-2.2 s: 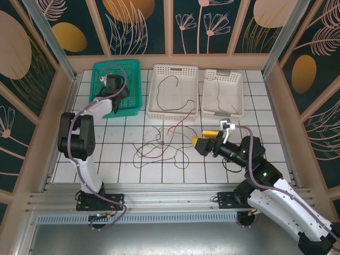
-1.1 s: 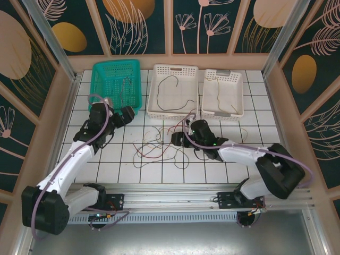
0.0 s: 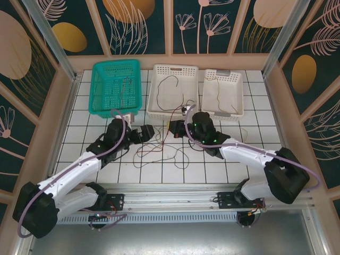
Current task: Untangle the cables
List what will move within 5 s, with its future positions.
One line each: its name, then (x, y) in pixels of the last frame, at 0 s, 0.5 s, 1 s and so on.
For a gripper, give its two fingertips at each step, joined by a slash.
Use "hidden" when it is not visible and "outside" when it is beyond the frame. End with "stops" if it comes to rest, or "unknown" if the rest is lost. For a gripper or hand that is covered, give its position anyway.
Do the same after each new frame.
red cable: (163, 135) (161, 132) (160, 130) (156, 131) (123, 103) (113, 87) (117, 90) (120, 91) (122, 91) stops
robot's left gripper: (137, 132)/(152, 129) (156, 132)/(168, 134) (166, 135)/(170, 136) (161, 123)/(161, 123) (125, 84)/(126, 84) (108, 59)/(109, 59) (114, 75)/(114, 75) (117, 86)/(118, 86) (120, 95)/(125, 93) (112, 85)/(127, 78) (112, 95)/(129, 88)
robot's right gripper: (168, 123)/(168, 123) (163, 122)/(163, 122) (163, 121)/(163, 121) (180, 113)/(186, 112) (198, 118)/(206, 117) (200, 125)/(208, 124) (200, 135)/(207, 133) (199, 139)/(205, 137) (196, 139)/(204, 138) (197, 139)/(206, 141) (199, 145)/(211, 147)

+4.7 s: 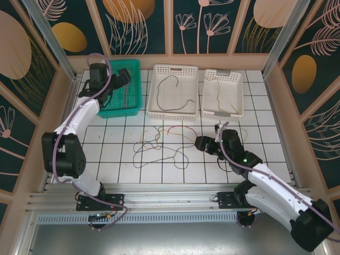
red cable: (202, 141) (202, 141) (202, 141) (202, 141) (202, 141) (201, 141) (201, 141) (195, 144) (186, 128) (176, 113) (175, 111)
yellow cable: (189, 141) (189, 141) (189, 141) (189, 141) (189, 141) (189, 141) (189, 141) (185, 142) (180, 139) (171, 138) (169, 138)
robot's left gripper: (109, 82)/(125, 74) (110, 105)/(128, 100) (108, 110)/(126, 105) (105, 110)/(124, 105) (105, 110)/(124, 105) (105, 110)/(124, 105) (105, 110)/(124, 105) (106, 110)/(125, 105) (111, 109)/(129, 105) (128, 116)/(141, 113) (147, 118)/(156, 119)
robot's right gripper: (197, 140)/(207, 142) (198, 145)/(210, 147) (198, 140)/(208, 141) (200, 142)/(203, 142) (192, 139)/(193, 139) (189, 134)/(197, 134) (190, 133)/(198, 133) (192, 133)/(193, 133) (184, 121)/(184, 121) (180, 108)/(180, 108) (180, 103)/(180, 103)

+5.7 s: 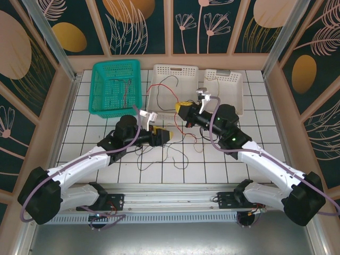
red cable: (174, 109) (172, 111) (173, 109) (206, 102) (234, 97) (223, 101) (211, 104) (188, 110) (173, 116) (167, 117) (164, 117)
yellow cable: (165, 138) (165, 138) (162, 139) (158, 139) (155, 139) (158, 144) stops
robot's left gripper: (166, 131)/(173, 133) (164, 129)/(173, 134) (167, 134)/(167, 134) (149, 128)/(150, 128) (137, 129)/(137, 129) (133, 132)/(141, 131) (129, 127)/(146, 125) (153, 122)/(165, 122) (167, 126)/(174, 127) (169, 126)/(172, 127) (163, 126)/(163, 126)
robot's right gripper: (177, 105)/(177, 105) (175, 107)/(175, 107) (175, 105)/(175, 105) (214, 92)/(214, 92) (242, 97)/(242, 97) (230, 98)/(230, 98) (216, 98)/(216, 98) (190, 104)/(190, 104) (171, 108)/(171, 108) (167, 110)/(167, 110) (168, 113)/(168, 113)

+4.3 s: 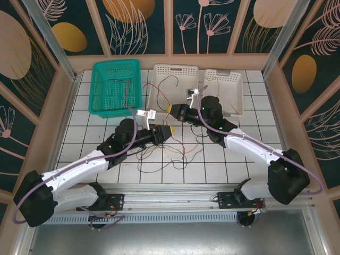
red cable: (168, 117) (165, 118) (162, 114) (131, 85) (111, 71) (113, 79) (118, 86) (122, 89) (123, 89) stops
robot's left gripper: (169, 127)/(174, 128) (168, 127)/(168, 127) (151, 116)/(151, 116) (125, 84)/(125, 84) (108, 73)/(109, 73) (112, 88)/(112, 87) (120, 97)/(120, 97) (122, 101)/(122, 101) (124, 101)/(124, 101) (122, 92)/(128, 91) (115, 84)/(128, 79)
robot's right gripper: (168, 109)/(168, 109) (167, 111)/(167, 111) (178, 111)/(181, 111) (197, 115)/(202, 115) (202, 123)/(207, 122) (206, 125)/(218, 124) (210, 126)/(224, 125) (210, 126)/(224, 125) (210, 126)/(224, 125) (210, 126)/(224, 125) (205, 127)/(219, 127)

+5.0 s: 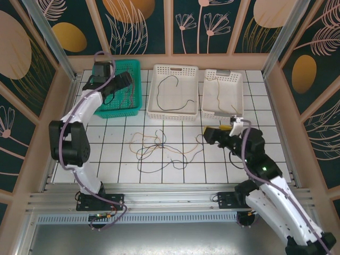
yellow cable: (158, 146) (158, 146) (158, 146) (157, 145) (158, 140) (159, 134) (160, 131) (160, 132) (160, 133) (156, 135) (155, 135)
black cable: (167, 155) (167, 155) (167, 155) (167, 155) (162, 153) (157, 151) (157, 149) (155, 150) (156, 150) (154, 152) (153, 154)
black cable: (161, 151) (161, 151) (161, 151) (161, 151) (162, 147) (163, 140) (164, 139) (163, 141) (164, 140) (162, 143) (161, 144)
robot's left gripper: (115, 84)/(128, 78) (109, 103)/(124, 95) (102, 115)/(119, 108) (101, 115)/(118, 108) (104, 115)/(120, 109) (123, 120)/(137, 115) (138, 122)/(147, 120) (140, 121)/(146, 123) (139, 122)/(144, 124) stops
robot's right gripper: (205, 127)/(219, 127) (175, 146)/(189, 142) (155, 150)/(166, 145) (159, 150)/(164, 148) (159, 140)/(159, 140) (163, 121)/(163, 121) (162, 120)/(162, 120) (161, 123)/(161, 122) (161, 123)/(161, 123) (156, 130)/(156, 130) (155, 130)/(155, 130)

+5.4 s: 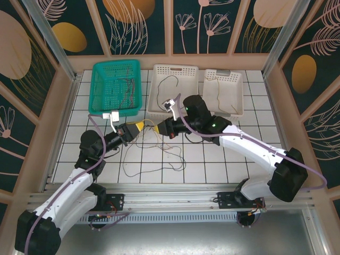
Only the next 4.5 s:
yellow cable: (154, 135) (147, 131) (141, 120) (130, 104) (125, 88) (137, 70) (170, 77) (204, 84) (224, 90) (223, 96)
black cable: (160, 145) (159, 148) (158, 150) (153, 151) stops
robot's left gripper: (143, 123)/(143, 123) (136, 116)/(136, 116) (134, 91)/(134, 91) (130, 79)/(130, 79) (111, 50)/(111, 50) (122, 27)/(123, 27) (174, 19)/(174, 19) (213, 34)/(213, 34) (225, 58)/(226, 58) (224, 69)/(224, 69)
robot's right gripper: (156, 128)/(156, 128) (166, 128)/(169, 127) (167, 144)/(173, 142) (157, 145)/(164, 141) (163, 146)/(171, 142) (192, 128)/(202, 127) (213, 123)/(230, 126) (237, 117)/(255, 122) (237, 122)/(257, 127) (239, 124)/(258, 129)

